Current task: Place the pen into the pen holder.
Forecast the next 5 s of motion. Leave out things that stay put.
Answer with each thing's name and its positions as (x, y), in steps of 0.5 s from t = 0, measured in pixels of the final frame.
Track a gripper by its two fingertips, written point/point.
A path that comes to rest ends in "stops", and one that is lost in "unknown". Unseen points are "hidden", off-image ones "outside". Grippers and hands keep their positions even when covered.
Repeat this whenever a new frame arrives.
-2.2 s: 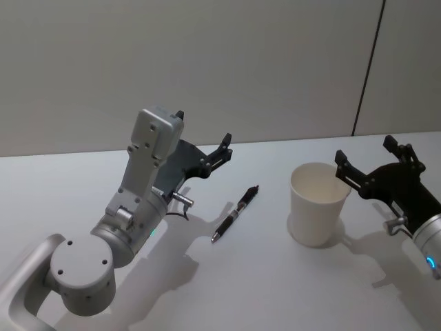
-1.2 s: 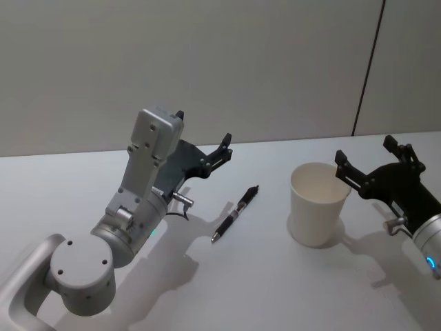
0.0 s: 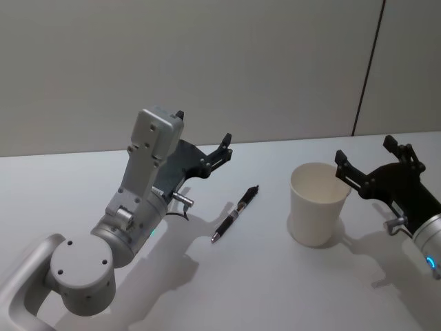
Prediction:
robot's right gripper: (339, 153)/(386, 138) (333, 137)/(378, 122) (317, 113)/(354, 99) (311, 114)/(345, 100) (324, 135)/(359, 120) (346, 147)/(382, 133) (358, 160)/(394, 147) (354, 179)/(389, 165) (352, 190)/(385, 175) (354, 190)/(378, 179) (355, 190)/(376, 181)

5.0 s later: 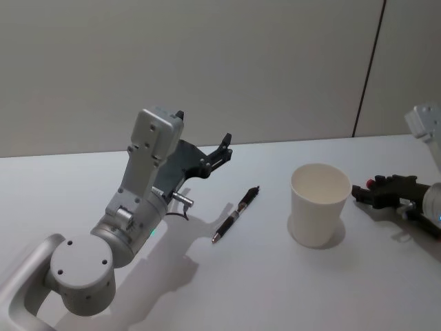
black marker with red ends: (406, 209) (406, 210) (405, 210) (405, 211) (405, 211) (404, 207) (403, 201) (402, 191) (402, 163) (402, 136) (396, 118)
robot's right gripper: (355, 190)/(376, 181) (357, 190)/(375, 182) (359, 189)/(373, 183) (361, 189)/(372, 184) (363, 188)/(371, 184) (364, 188)/(370, 185) (364, 186)/(370, 183) (367, 155)/(373, 152) (374, 107)/(381, 104) (387, 55)/(395, 52) (362, 74)/(369, 71)

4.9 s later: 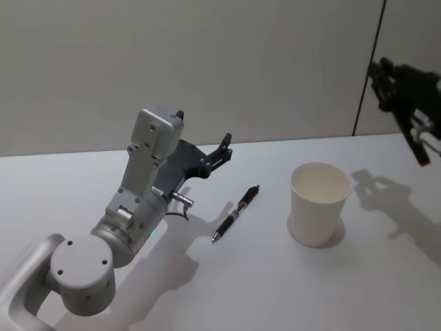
black marker with red ends: (402, 114) (371, 125) (352, 107) (331, 118) (320, 124) (308, 130) (304, 132) (304, 134) (306, 139) (307, 142) (307, 145)
robot's right gripper: (370, 67)/(378, 64) (339, 73)/(346, 70) (320, 53)/(327, 50) (299, 66)/(306, 63) (285, 73)/(292, 71) (279, 82)/(286, 79) (276, 85)/(282, 82) (276, 86)/(283, 84) (277, 91)/(283, 88) (277, 93)/(283, 90) (277, 98)/(284, 94)

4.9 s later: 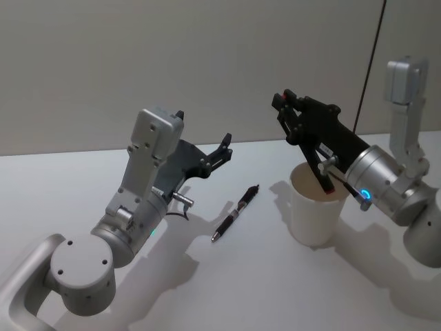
black marker with red ends: (307, 144) (308, 146) (314, 167) (315, 186) (311, 193) stops
robot's left gripper: (183, 116)/(227, 139) (183, 116)/(227, 139) (183, 116)/(227, 139) (183, 116)/(227, 139) (183, 116)/(227, 139) (183, 116)/(227, 139) (183, 116)/(227, 139) (183, 119)/(227, 141) (185, 148)/(227, 170) (191, 184)/(231, 205) (205, 194)/(244, 217)
robot's right gripper: (277, 97)/(284, 94) (278, 100)/(285, 96) (274, 101)/(287, 95) (265, 105)/(295, 91) (285, 94)/(324, 77) (363, 87)/(402, 73) (425, 88)/outside outside outside stops

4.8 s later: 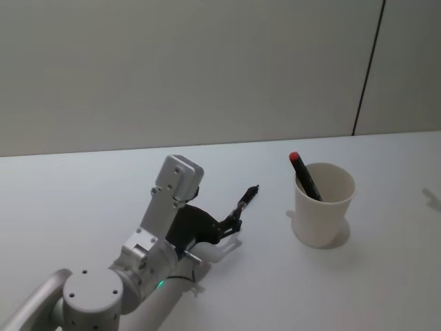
robot's left gripper: (198, 191)/(237, 213) (211, 198)/(249, 222) (211, 205)/(249, 230) (210, 210)/(247, 233) (209, 213)/(246, 235) (208, 217)/(246, 238) (210, 220)/(246, 239) (216, 224)/(242, 237) (218, 224)/(240, 236) (219, 225)/(237, 235) (220, 226)/(235, 234)

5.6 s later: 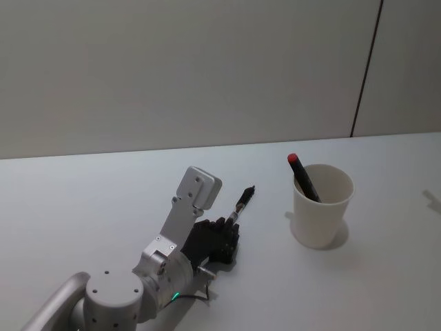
black and silver ballpoint pen: (235, 214) (236, 214) (238, 216) (232, 187) (226, 158) (228, 123) (236, 82) (239, 81) (244, 87) (239, 91) (236, 93)
robot's left gripper: (222, 228)/(232, 233) (223, 229)/(230, 233) (224, 229)/(229, 232) (218, 222)/(224, 225) (210, 180)/(217, 183) (208, 127)/(215, 130) (217, 99)/(224, 103) (220, 106)/(228, 110) (225, 111)/(232, 115) (219, 115)/(227, 119) (215, 117)/(222, 121)
robot's right gripper: outside outside outside outside outside outside (436, 65)/outside (410, 38)/(436, 36) (385, 46)/(407, 46) (339, 66)/(362, 69) (295, 62)/(316, 72)

